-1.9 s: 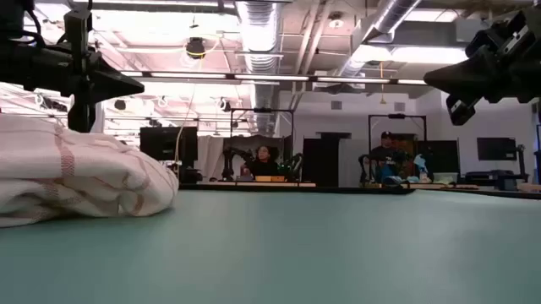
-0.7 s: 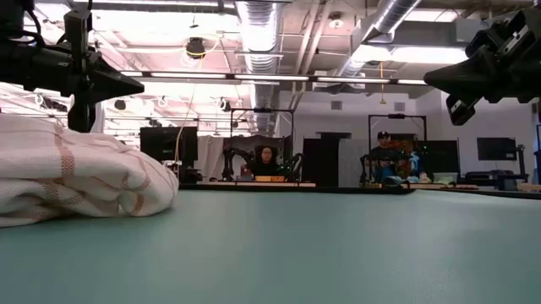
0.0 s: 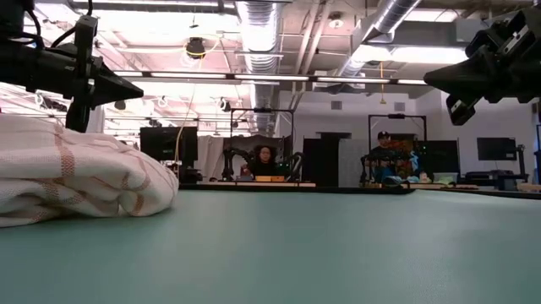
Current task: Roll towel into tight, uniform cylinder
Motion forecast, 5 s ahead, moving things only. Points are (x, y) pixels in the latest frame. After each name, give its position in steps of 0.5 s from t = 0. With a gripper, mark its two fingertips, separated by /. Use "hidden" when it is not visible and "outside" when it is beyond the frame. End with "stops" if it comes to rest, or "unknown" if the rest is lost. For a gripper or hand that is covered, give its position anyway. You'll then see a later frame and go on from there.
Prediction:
white towel with red checks: (69, 171) (69, 171) (69, 171) (69, 171) (69, 171) (69, 171) (69, 171) (71, 171) (74, 171) (86, 169) (110, 162)
robot's left gripper: (146, 90)/(146, 90) (146, 91)/(146, 91) (144, 94)/(144, 94) outside (154, 28)/(156, 8) (69, 136)/(69, 130) (24, 179)/(17, 177) (6, 203)/outside (12, 200)/(12, 200) (135, 100)/(135, 100) (176, 47)/(176, 47)
robot's right gripper: (425, 77)/(423, 79) (425, 77)/(423, 79) (424, 74)/(423, 78) (423, 74)/(421, 81) (424, 72)/(420, 84) (424, 73)/(420, 85) (424, 73)/(420, 85) (424, 73)/(420, 85) (424, 73)/(420, 85) (426, 82)/(424, 89) (418, 120)/(418, 120)

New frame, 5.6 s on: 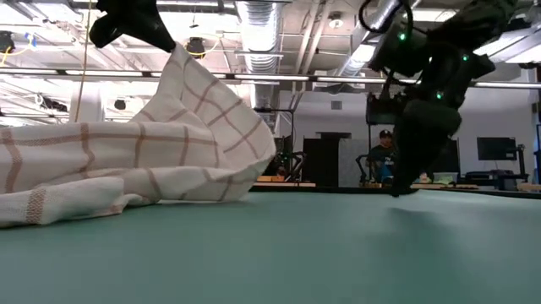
white towel with red checks: (139, 155) (148, 156) (156, 158) (175, 137) (239, 97) (235, 104) (253, 109) (264, 111) (260, 111) (258, 111) (268, 103)
robot's left gripper: (180, 46)/(180, 46) (180, 46)/(180, 46) (182, 44)/(182, 44) outside outside outside outside outside outside outside outside
robot's right gripper: (395, 196)/(395, 196) (457, 209)/(457, 209) (396, 156)/(396, 156) (325, 73)/(330, 82) (302, 36)/(311, 55) (298, 11)/(302, 26) (308, 59)/(312, 67) (297, 116)/(305, 119) (303, 92)/(311, 95) (310, 125)/(314, 124) (318, 95)/(318, 95)

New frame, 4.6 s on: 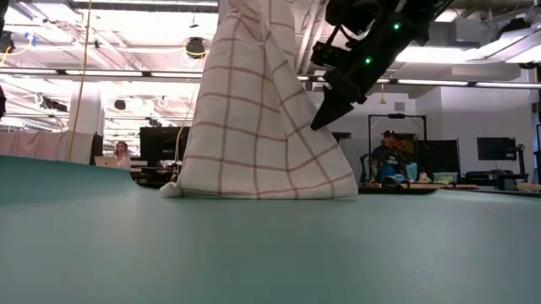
white towel with red checks: (258, 111) (270, 101) (272, 112) (284, 121) (298, 113) (306, 91) (313, 92) (312, 126) (294, 153) (276, 167) (269, 185)
robot's left gripper: outside outside outside (204, 9)/(204, 9) outside outside outside (171, 48)/(171, 48) (66, 80)/(66, 80) (17, 85)/(17, 85) (37, 89)/(27, 80)
robot's right gripper: (312, 126)/(313, 125) (324, 85)/(324, 85) (353, 45)/(353, 44) (367, 42)/(367, 42) (385, 28)/(385, 28) (387, 24)/(387, 24) outside (390, 48)/(390, 48) (458, 95)/(458, 95) (494, 111)/(494, 111) (509, 108)/(509, 108)

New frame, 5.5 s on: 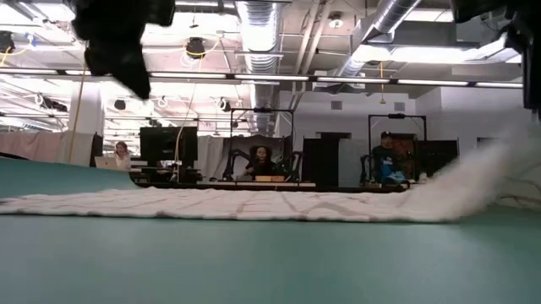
white towel with red checks: (262, 202) (264, 202) (267, 203) (269, 203) (269, 203) (269, 203) (269, 198) (257, 184) (230, 180) (202, 173) (207, 173)
robot's left gripper: (159, 101)/(160, 96) (143, 129)/(142, 125) (137, 109)/(136, 102) (131, 108)/(131, 101) (145, 112)/(145, 105) (190, 104)/(192, 99) (193, 98)/(195, 92) (154, 13)/(154, 13) (110, 18)/(110, 18) (112, 130)/(112, 130) (159, 207)/(159, 207)
robot's right gripper: outside outside outside outside outside outside (432, 115)/(432, 115) (268, 39)/(268, 39) (173, 39)/(173, 39) (191, 1)/(191, 1) (209, 5)/(209, 5)

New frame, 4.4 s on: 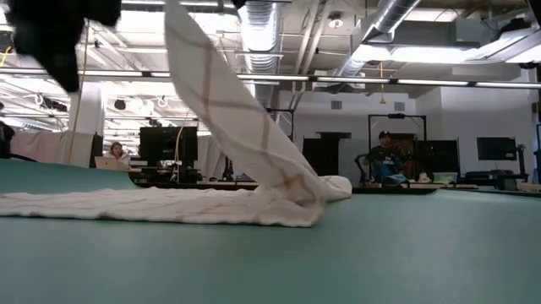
white towel with red checks: (203, 172) (199, 176) (241, 160) (228, 165) (207, 169) (188, 178) (174, 186) (179, 194) (183, 201) stops
robot's left gripper: (95, 105)/(95, 105) (144, 197)/(144, 197) (216, 196)/(216, 196) (103, 69)/(103, 69) (90, 41)/(90, 41) (93, 44)/(93, 44) (94, 46)/(94, 46) (92, 55)/(92, 55) (101, 43)/(101, 43) (104, 44)/(104, 44) (108, 42)/(108, 42)
robot's right gripper: outside (204, 12)/(204, 12) (243, 3)/(243, 3) outside outside (63, 38)/(63, 38) (24, 71)/(25, 71) (25, 77)/(38, 83) (201, 82)/(202, 82) (265, 157)/(265, 159) (254, 174)/(250, 172)

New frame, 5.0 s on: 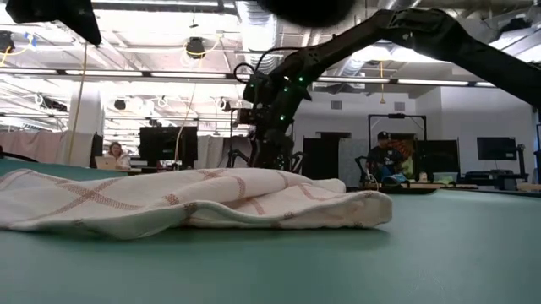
white towel with red checks: (184, 203) (184, 203) (186, 202) (189, 201) (190, 199) (192, 195) (187, 192) (180, 190) (179, 190) (178, 185) (178, 184)
robot's left gripper: (108, 42)/(108, 42) (108, 43)/(108, 43) (105, 43)/(105, 43) (105, 43)/(105, 43) (105, 43)/(105, 43) (102, 43)/(102, 43) (100, 43)/(100, 43) (97, 43)/(97, 43) (107, 45)/(107, 45) (127, 52)/(127, 52) (153, 74)/(153, 74)
robot's right gripper: (254, 174)/(250, 172) (256, 175)/(252, 174) (260, 189)/(256, 188) (263, 180)/(262, 180) (255, 159)/(255, 158) (214, 136)/(214, 135) (192, 101)/(192, 100) (170, 105)/(170, 105) (171, 112)/(175, 112) (180, 91)/(190, 92) (188, 107)/(195, 112)

